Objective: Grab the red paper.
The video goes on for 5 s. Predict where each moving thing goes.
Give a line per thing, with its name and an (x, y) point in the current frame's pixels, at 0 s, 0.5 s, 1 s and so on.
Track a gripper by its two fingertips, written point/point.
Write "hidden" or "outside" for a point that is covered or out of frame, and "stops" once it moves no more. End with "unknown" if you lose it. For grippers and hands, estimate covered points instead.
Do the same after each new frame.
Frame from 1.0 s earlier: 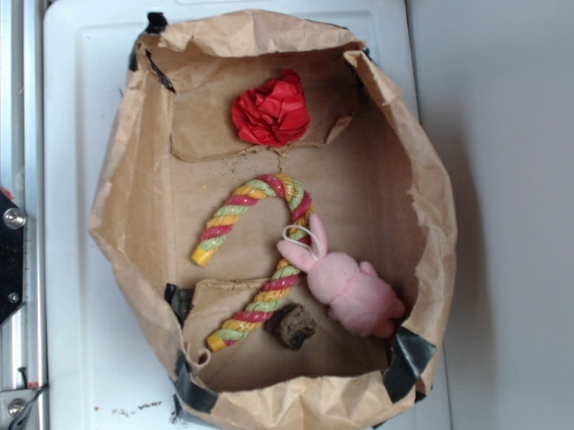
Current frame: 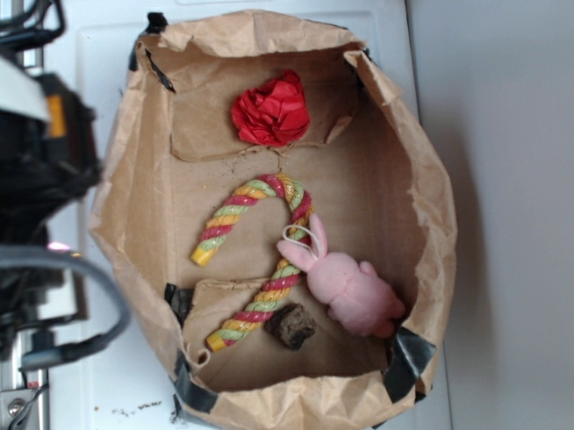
crumpled red paper: (271, 110) (271, 110) (271, 110) (271, 110) (271, 110) (270, 110) (270, 110) (269, 109) (269, 106) (231, 121) (231, 126)
multicolored twisted rope: (257, 254) (257, 254) (257, 254) (257, 254) (257, 254) (257, 254) (257, 254) (257, 254) (257, 254) (242, 265) (239, 268)
black robot gripper: (58, 161)/(49, 246) (152, 128)/(132, 202) (231, 116)/(215, 188) (222, 116)/(205, 188) (212, 116)/(195, 188) (237, 101)/(231, 172) (262, 86)/(268, 156) (286, 70)/(304, 139) (274, 70)/(294, 133) (238, 91)/(256, 144) (245, 104)/(257, 145)

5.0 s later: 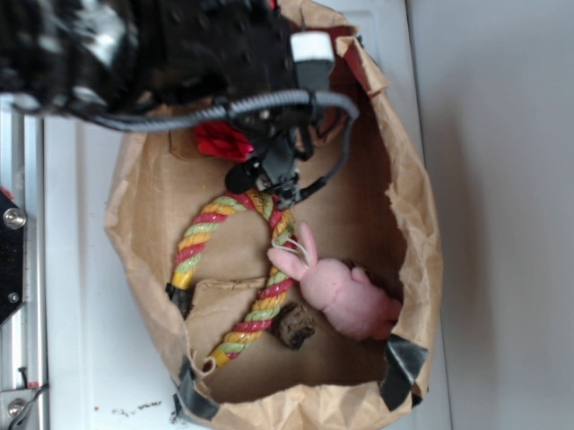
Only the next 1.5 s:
crumpled red paper: (231, 126) (250, 128) (248, 161) (239, 177)
black robot gripper: (245, 104)/(257, 145) (263, 107)/(276, 147) (261, 139)/(274, 181) (254, 154)/(265, 197)

